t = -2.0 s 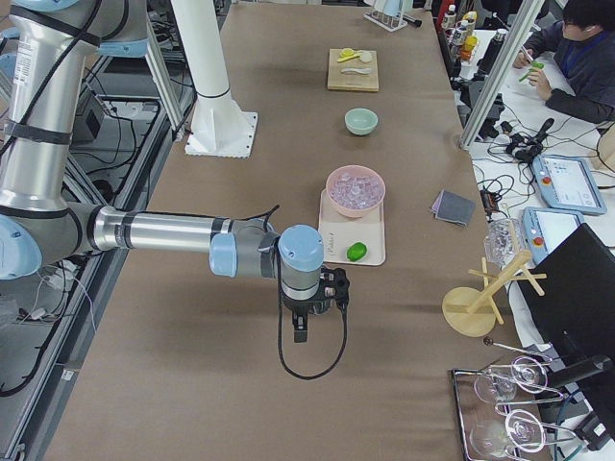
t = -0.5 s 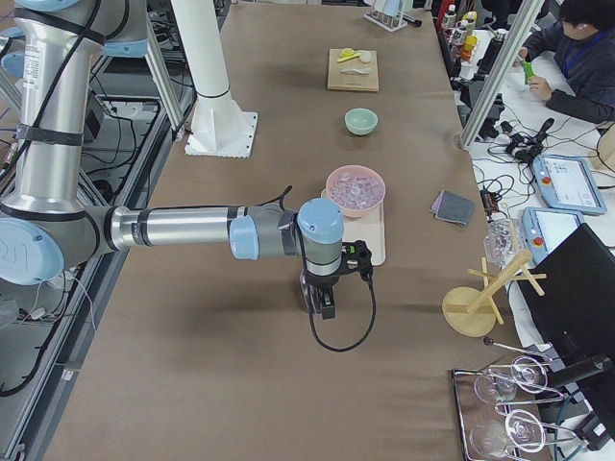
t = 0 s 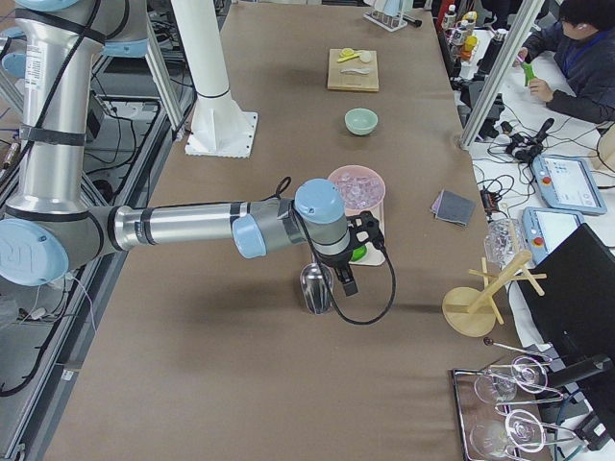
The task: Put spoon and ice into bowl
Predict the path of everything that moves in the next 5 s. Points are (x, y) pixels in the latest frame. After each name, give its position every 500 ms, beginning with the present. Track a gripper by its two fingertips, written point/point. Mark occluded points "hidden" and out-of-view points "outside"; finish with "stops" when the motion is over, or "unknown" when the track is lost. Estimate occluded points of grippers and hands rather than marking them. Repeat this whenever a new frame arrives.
white spoon: (357, 71) (357, 71) (357, 71) (357, 71) (357, 71) (357, 71) (357, 73) (358, 81) (358, 92) (357, 109) (357, 119)
green handheld tool: (528, 71) (523, 74) (521, 79) (519, 85) (520, 84) (520, 83) (523, 80) (525, 79) stops
robot's left gripper: outside/(356, 0) outside/(359, 3) (366, 27)/(361, 33) (362, 50)/(360, 57) (357, 63)/(356, 71) (356, 68)/(355, 74) (355, 71)/(355, 72) (359, 76)/(359, 76) (354, 100)/(354, 101) (355, 113)/(356, 113) (355, 113)/(356, 114)
robot's right gripper: (337, 259)/(350, 289) (344, 256)/(357, 286) (355, 219)/(360, 248) (357, 207)/(356, 233) (356, 207)/(354, 230) (356, 207)/(353, 229) (356, 206)/(353, 229) (356, 206)/(353, 229) (355, 206)/(352, 228) (355, 203)/(352, 225) (356, 188)/(354, 210)

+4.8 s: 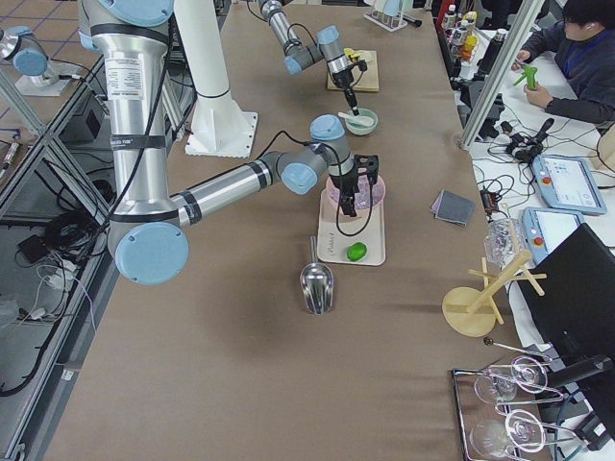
robot's left gripper: (356, 114)/(356, 114) (354, 108)/(357, 111) (363, 83)/(364, 87) (375, 38)/(372, 42) (376, 9)/(370, 16) stops
robot's right gripper: (356, 195)/(354, 217) (358, 180)/(355, 202) (356, 169)/(354, 189) (350, 170)/(349, 188) (349, 174)/(351, 191) (355, 179)/(358, 192) (358, 182)/(362, 193) (358, 184)/(361, 195) stops

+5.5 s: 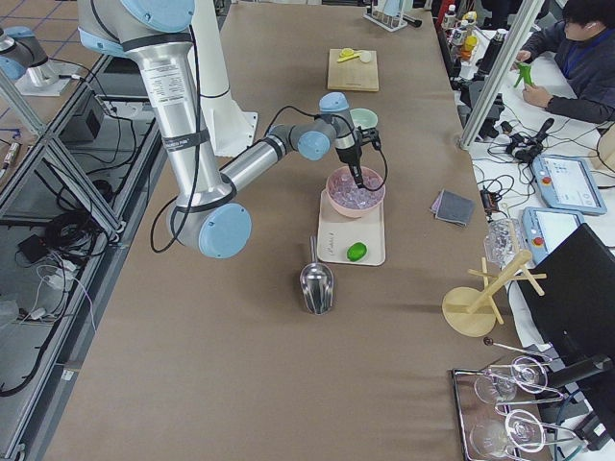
clear ice cube: (361, 187) (363, 170) (364, 152) (362, 130) (357, 121) hidden hidden hidden hidden hidden hidden
robot's left gripper: (374, 6)/(368, 13) (373, 5)/(368, 12) (373, 1)/(368, 8) outside/(367, 0) outside outside outside/(360, 1) outside/(348, 6) outside/(343, 6) stops
robot's right gripper: (360, 181)/(361, 186) (365, 163)/(365, 169) (365, 144)/(364, 150) (365, 128)/(362, 133) (359, 114)/(357, 119) (357, 109)/(353, 118) (365, 102)/(359, 117) (379, 114)/(376, 129) (388, 152)/(392, 170) (370, 217)/(380, 241) (319, 276)/(328, 306)

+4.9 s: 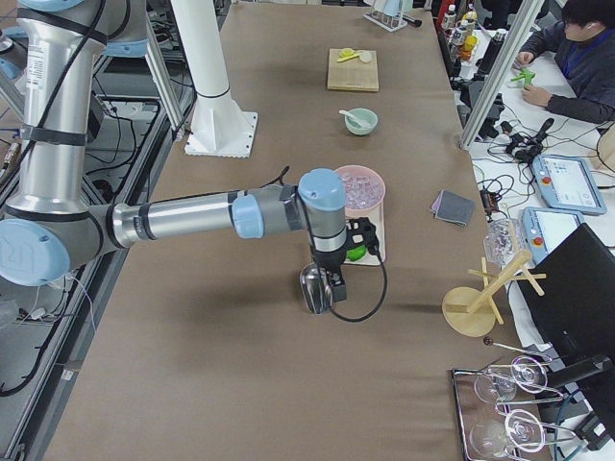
robot's right gripper: (329, 269)/(339, 298) (288, 302)/(293, 335) (292, 298)/(297, 331) (310, 280)/(312, 311) (310, 277)/(313, 308) stops

